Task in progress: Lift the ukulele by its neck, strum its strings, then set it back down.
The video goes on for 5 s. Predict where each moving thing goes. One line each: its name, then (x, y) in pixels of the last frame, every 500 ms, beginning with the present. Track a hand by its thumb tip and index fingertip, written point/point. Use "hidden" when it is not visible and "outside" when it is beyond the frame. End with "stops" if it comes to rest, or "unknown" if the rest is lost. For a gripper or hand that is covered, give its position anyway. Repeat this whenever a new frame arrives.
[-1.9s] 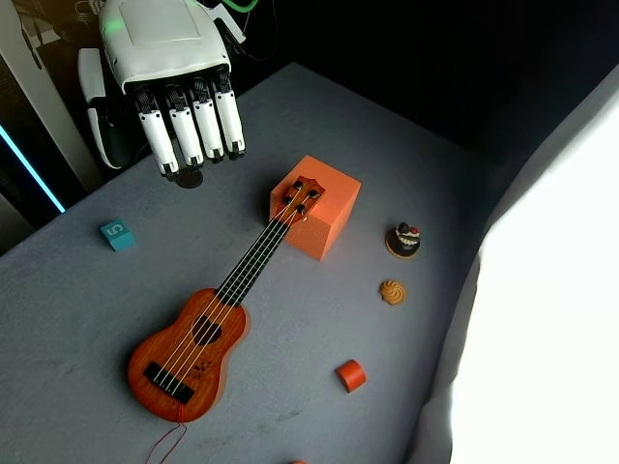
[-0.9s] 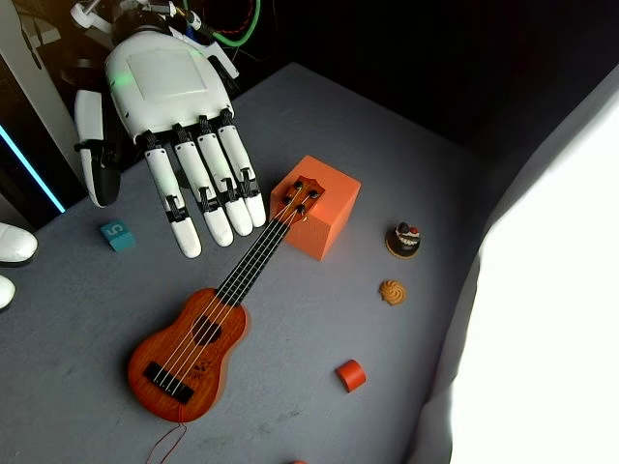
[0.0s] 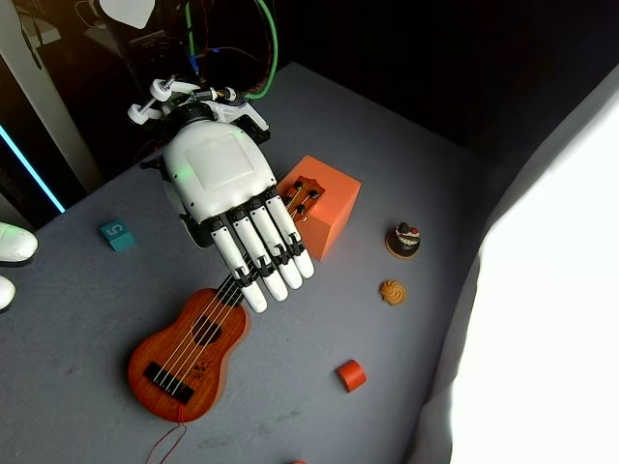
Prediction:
wooden ukulele: (214, 317) (214, 317) (214, 317) (214, 317) (214, 317) (214, 317) (214, 317) (210, 313) (206, 307) (200, 303) (197, 290)
right robot hand: (205, 245)/(260, 309) (228, 254)/(291, 316) (233, 257)/(293, 320) (239, 259)/(294, 324) (244, 262)/(296, 329) (240, 266)/(295, 329) (236, 271)/(294, 330) (235, 268)/(282, 314) (235, 262)/(268, 297) (235, 251)/(255, 285) (237, 240)/(250, 268)

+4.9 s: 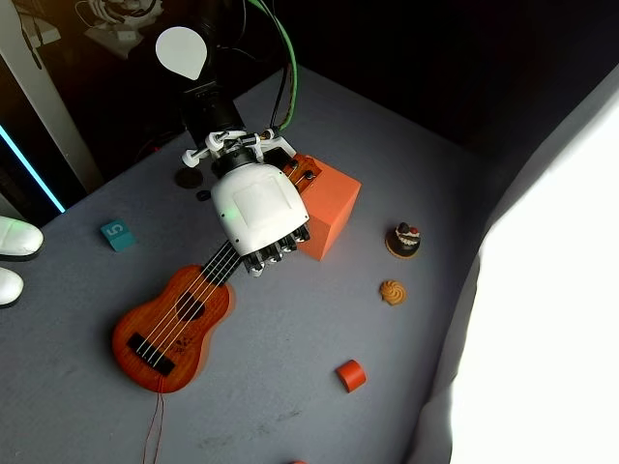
wooden ukulele: (200, 292) (186, 284) (178, 278) (172, 275) (164, 274) (165, 274) (164, 273) (166, 271) stops
left robot hand: (38, 241)/(18, 285) (35, 238)/(18, 284) (18, 241)/(40, 288) (5, 242)/(80, 294) (39, 230)/(152, 293) (103, 206)/(206, 274) (118, 170)/(210, 247) (115, 145)/(203, 218) (99, 132)/(187, 206) (88, 123)/(175, 198) (64, 113)/(162, 196)
right robot hand: (240, 243)/(252, 270) (228, 228)/(242, 263) (222, 217)/(238, 258) (217, 209)/(235, 254) (212, 206)/(229, 254) (213, 205)/(230, 253) (214, 204)/(231, 252) (215, 203)/(233, 251) stops

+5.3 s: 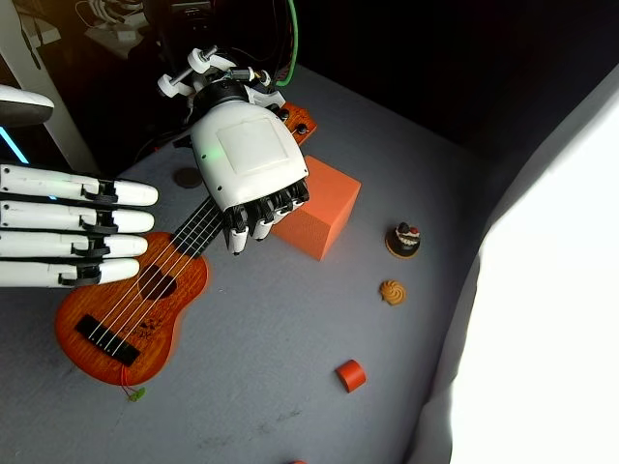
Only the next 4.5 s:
wooden ukulele: (165, 268) (160, 273) (97, 295) (105, 308) (113, 321) (120, 332) (126, 337) (131, 341) (136, 345) (140, 349)
left robot hand: (50, 107)/(155, 195) (0, 232)/(98, 317) (0, 246)/(101, 334) (1, 226)/(106, 313) (2, 206)/(112, 292) (3, 190)/(116, 275) (2, 188)/(116, 273) stops
right robot hand: (219, 201)/(237, 250) (210, 203)/(228, 253) (156, 230)/(170, 281) (159, 245)/(173, 292) (163, 260)/(175, 303) (165, 272)/(180, 316) (164, 276)/(197, 332) (154, 281)/(204, 343) (143, 286)/(208, 352) (131, 291)/(212, 361)

